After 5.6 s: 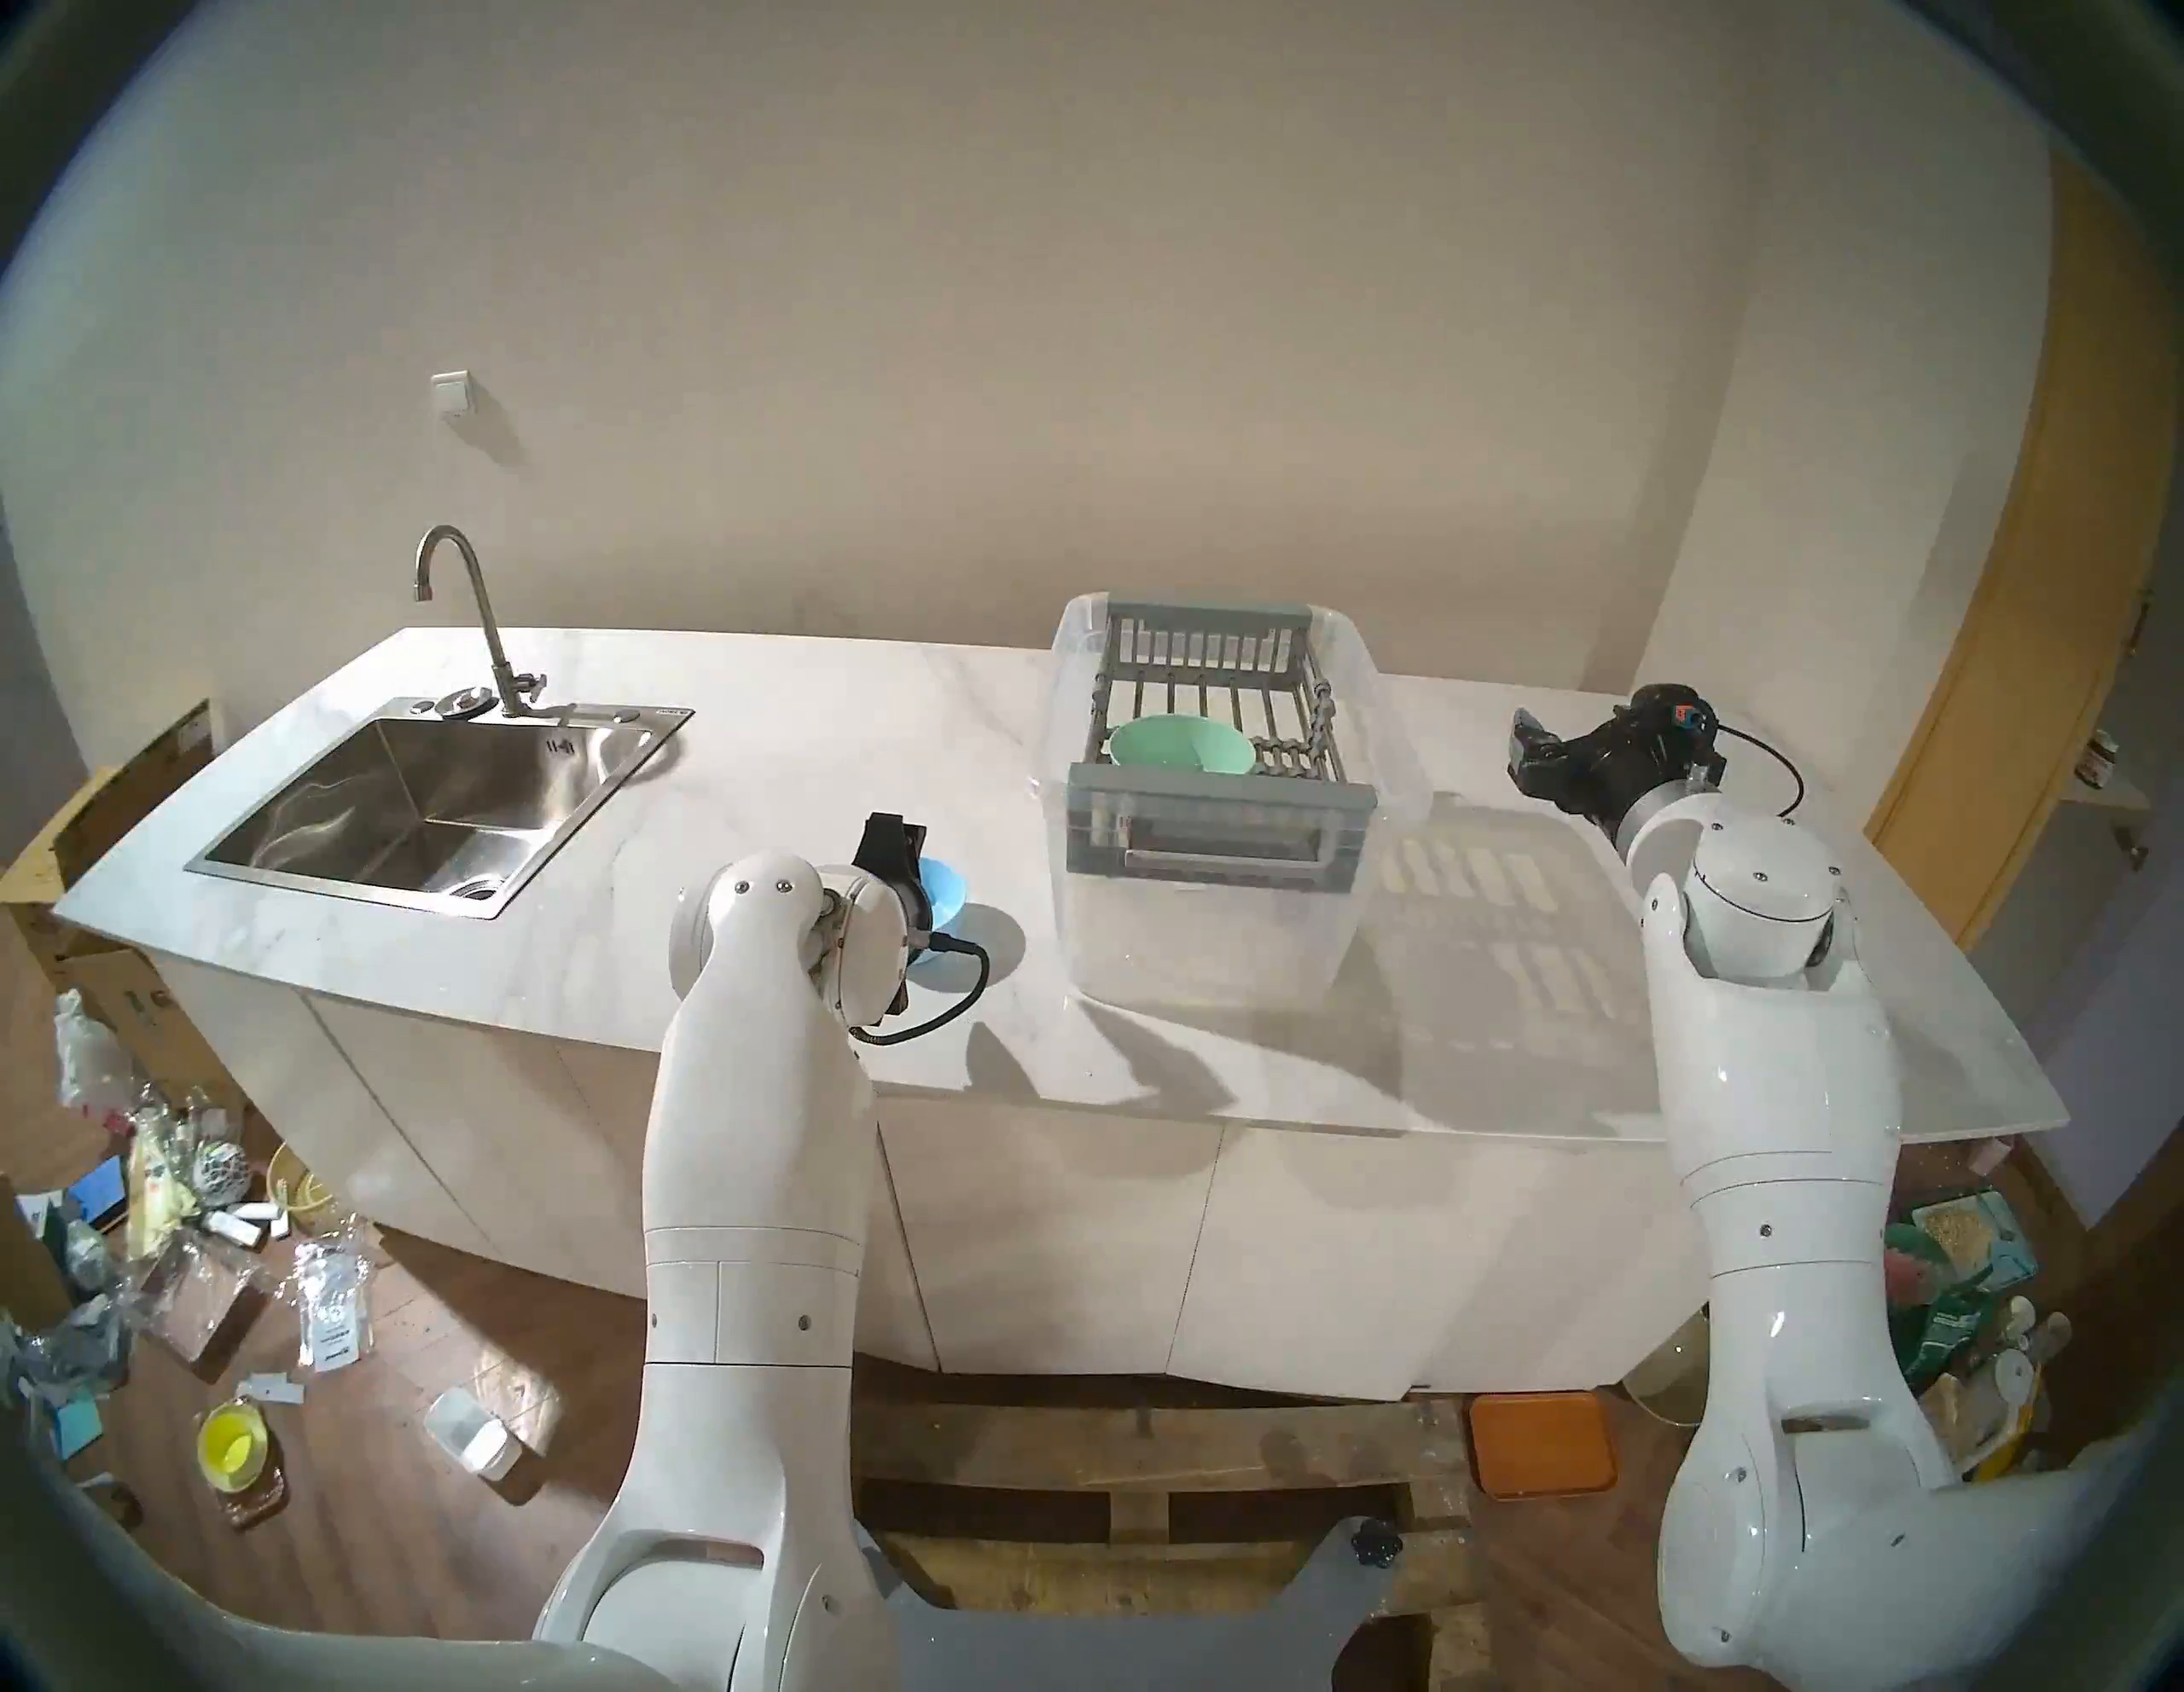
blue bowl: (901, 907) (901, 907) (901, 907) (901, 907) (902, 891) (895, 836) (871, 677) (942, 585) (1010, 559) (1078, 532) (1157, 554)
robot's left gripper: (897, 951)/(906, 856) (855, 942)/(865, 847) (830, 992)/(838, 902) (838, 977)/(847, 889) (869, 936)/(871, 916) (875, 905)/(875, 901) (833, 744)/(835, 740) (899, 609)/(901, 606) (959, 640)/(962, 637) (1019, 545)/(1022, 543) (1135, 573)/(1138, 571)

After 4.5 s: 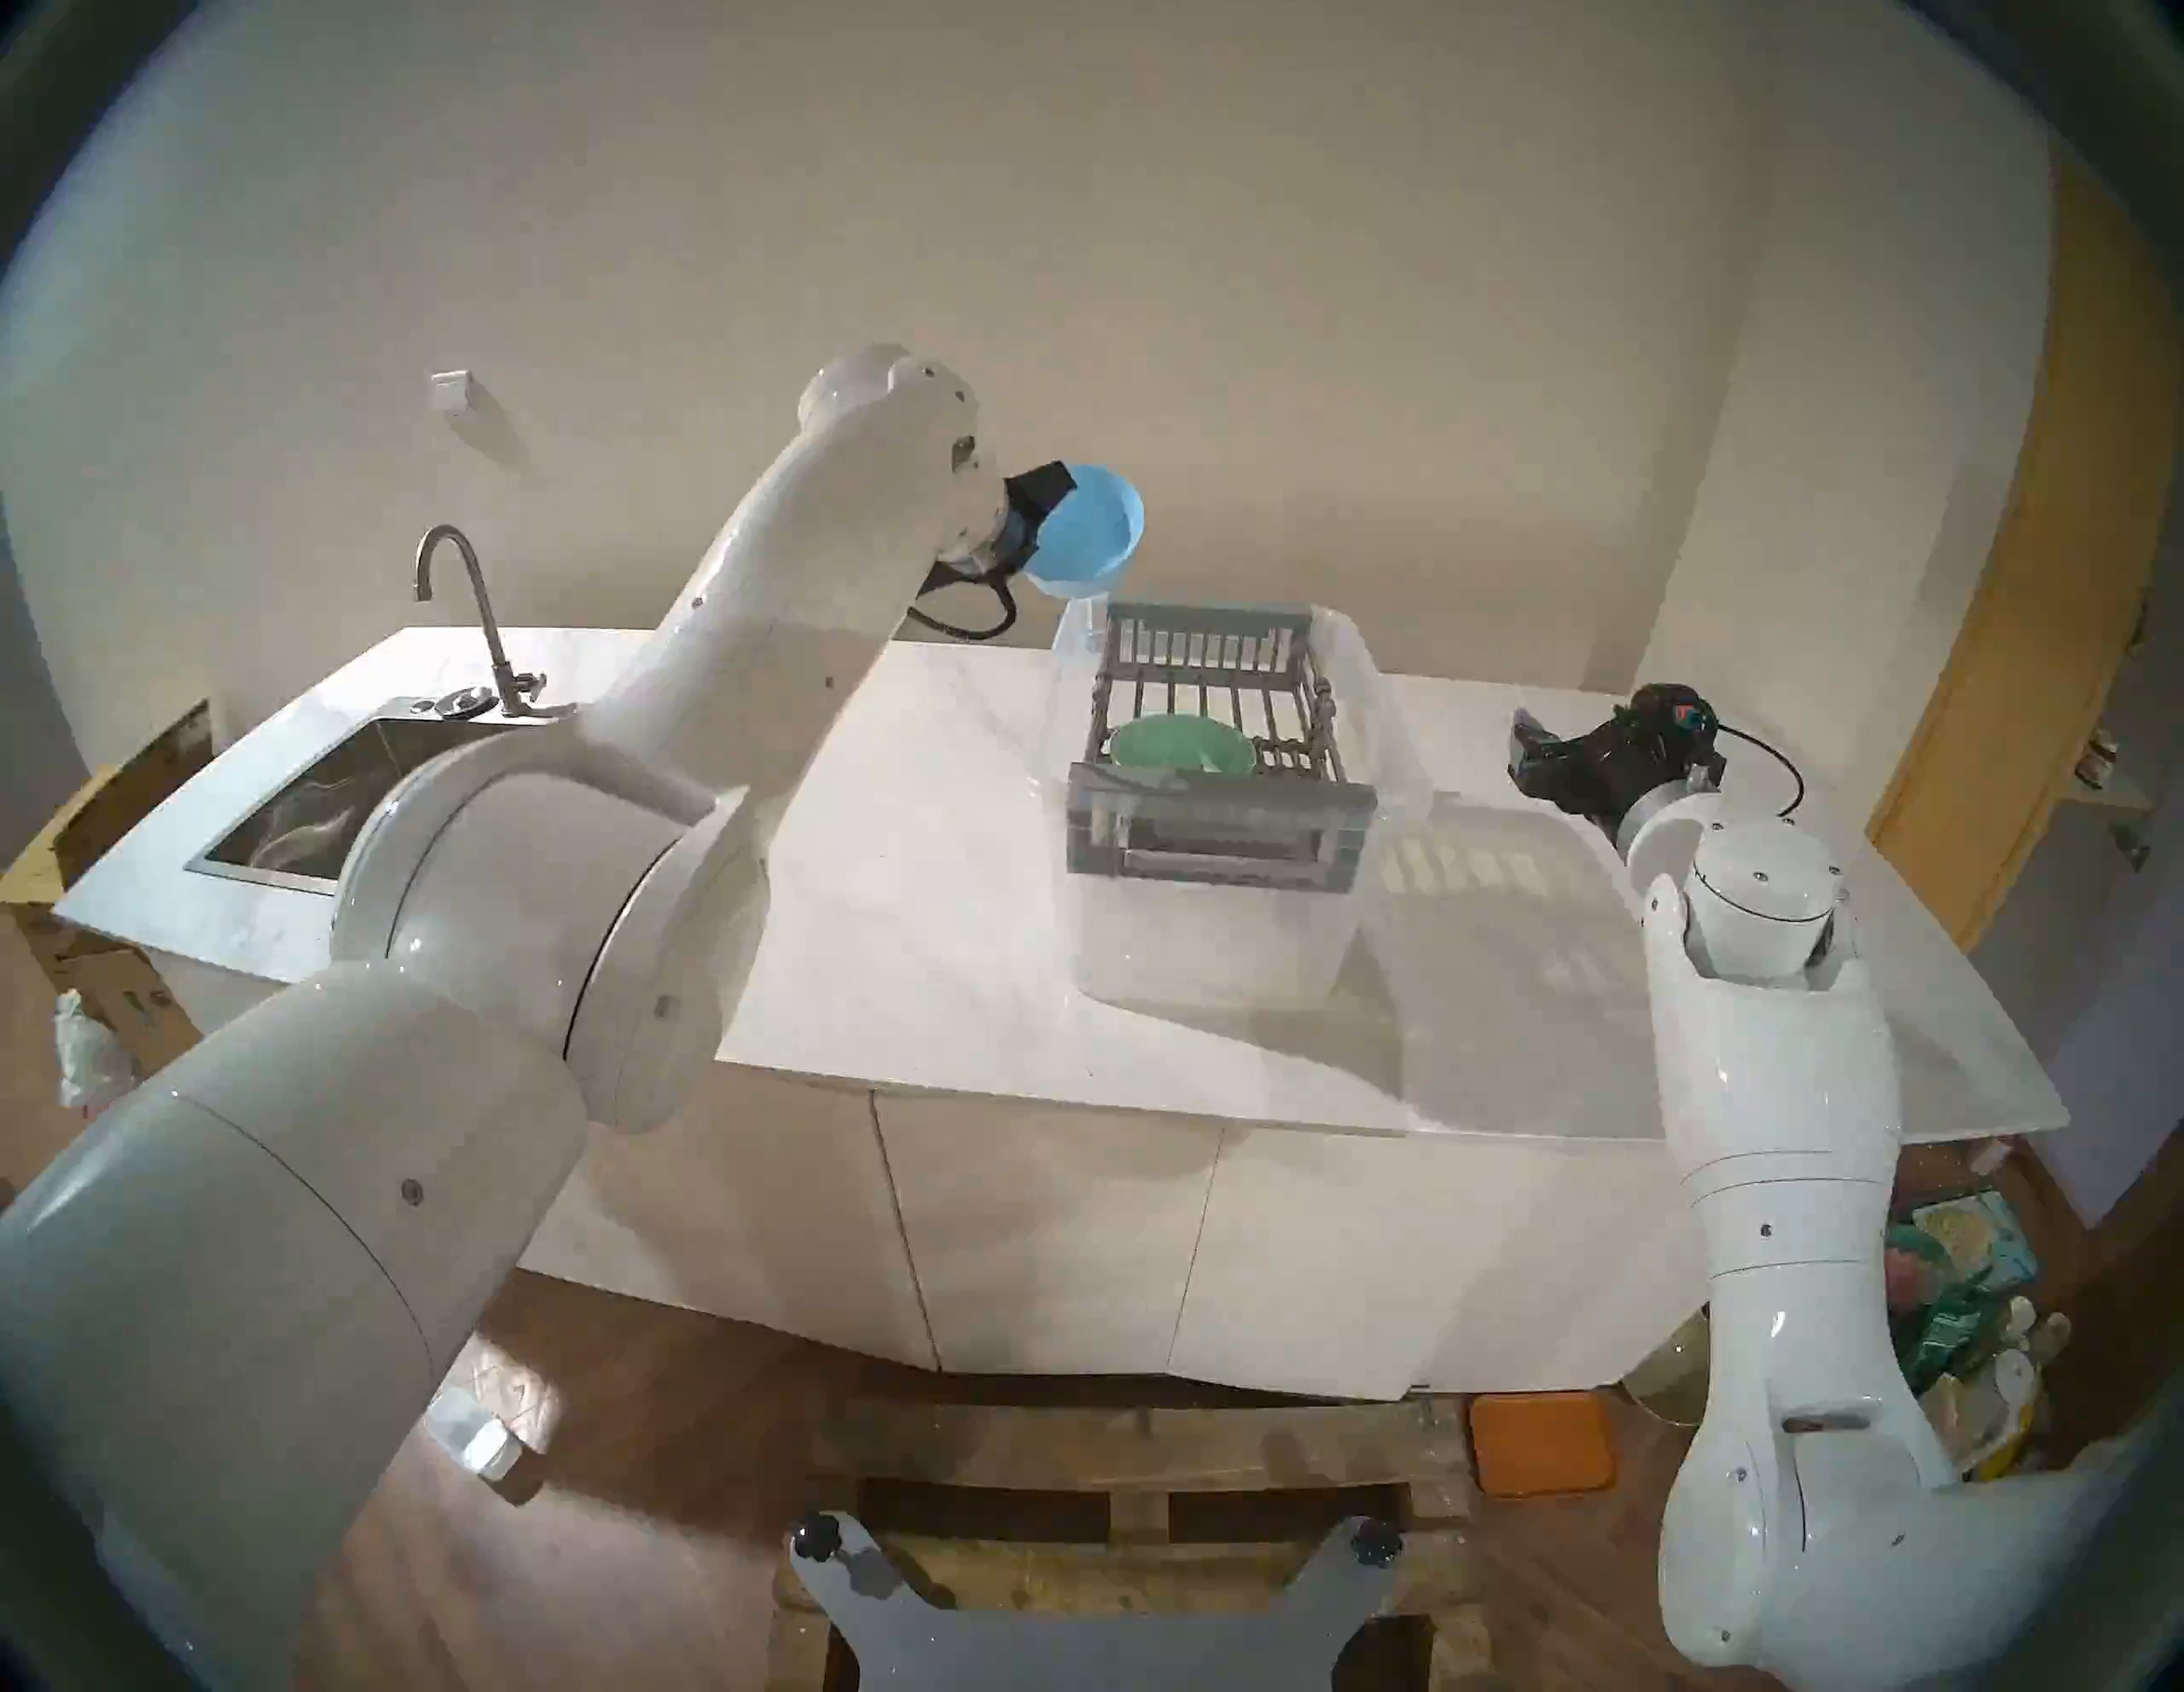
blue bowl: (1078, 532) (1157, 554) (1203, 570) (1200, 578) (1203, 597) (1207, 637) (1191, 686) stops
robot's left gripper: (1019, 545)/(1022, 543) (1135, 573)/(1138, 571) (1138, 574)/(1142, 571) (1135, 584)/(1137, 582) (1142, 618)/(1144, 616) (1116, 647)/(1188, 595) (1085, 590)/(1165, 550) (878, 431)/(968, 440) (789, 521)/(876, 524) (837, 540)/(925, 548) (774, 509)/(872, 525)

